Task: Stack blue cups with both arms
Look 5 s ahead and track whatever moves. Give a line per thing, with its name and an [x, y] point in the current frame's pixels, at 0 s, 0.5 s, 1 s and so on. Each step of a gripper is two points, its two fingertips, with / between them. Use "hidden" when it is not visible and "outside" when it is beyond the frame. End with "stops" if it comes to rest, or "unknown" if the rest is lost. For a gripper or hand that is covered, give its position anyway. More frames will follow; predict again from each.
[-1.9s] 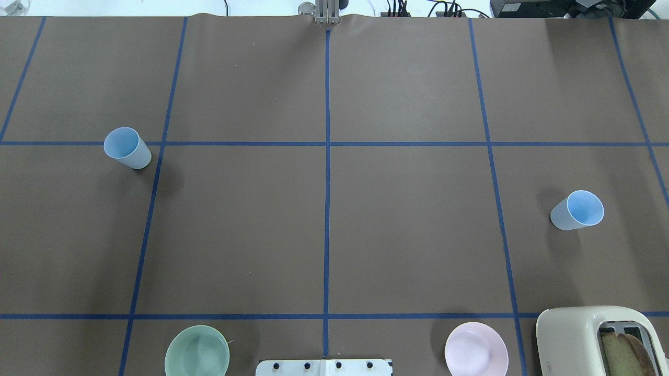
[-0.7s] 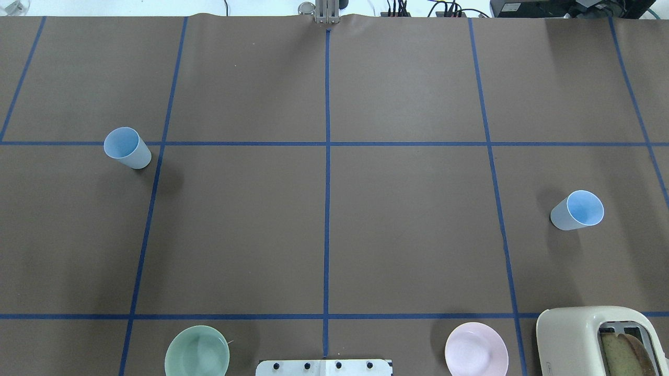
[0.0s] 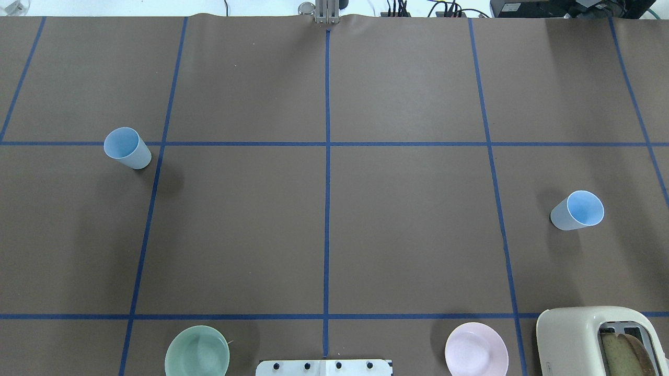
light blue cup: [128, 148] [128, 148] [128, 148] [128, 148] [130, 147] [145, 139] [197, 133] [273, 152] [321, 189] [325, 203] [324, 203]
left gripper: outside outside [48, 117]/[39, 110] [97, 129]/[89, 124] [122, 138]/[114, 138] [133, 133]/[126, 133] [182, 128]/[176, 129] [266, 149]/[258, 149] [325, 188]/[316, 188] [331, 198]/[321, 198] [328, 183]/[318, 184]

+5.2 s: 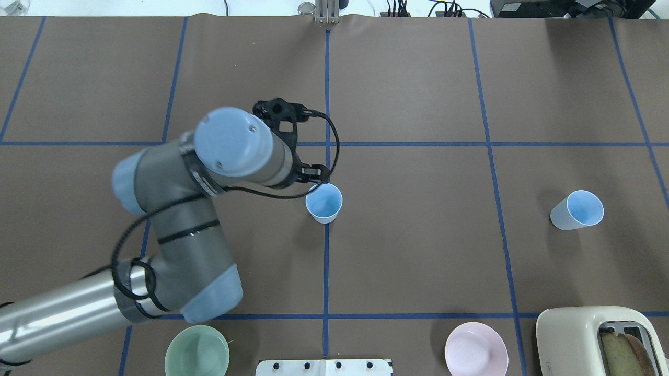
light blue cup: [577, 210] [577, 210] [577, 210] [577, 210] [576, 210] [568, 201] [530, 166] [432, 119] [347, 143] [326, 171] [322, 196]
left gripper: [327, 176]/[317, 178] [196, 109]/[189, 104] outside outside outside outside outside outside outside outside outside
right gripper: outside [629, 117]/[631, 111] [611, 147]/[613, 140] [581, 194]/[584, 187] [585, 211]/[589, 205] [583, 198]/[589, 194] [547, 163]/[554, 159] [450, 117]/[456, 114] [363, 143]/[369, 143] [341, 171]/[347, 172] [337, 197]/[343, 197]

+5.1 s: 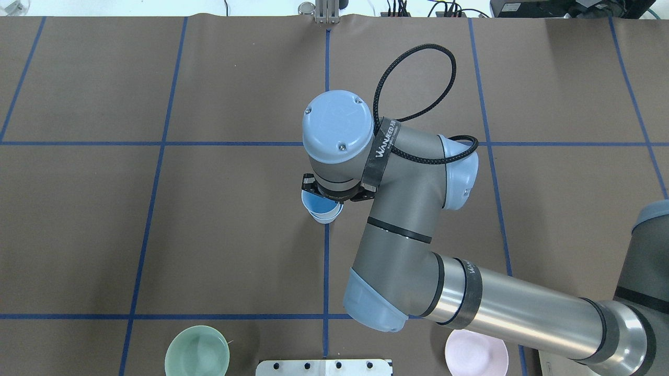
right gripper: [337, 201]/[343, 201] [337, 207]/[344, 206] [344, 156]/[379, 158] [453, 84]/[487, 79] [538, 53]/[554, 40] outside outside outside outside outside outside

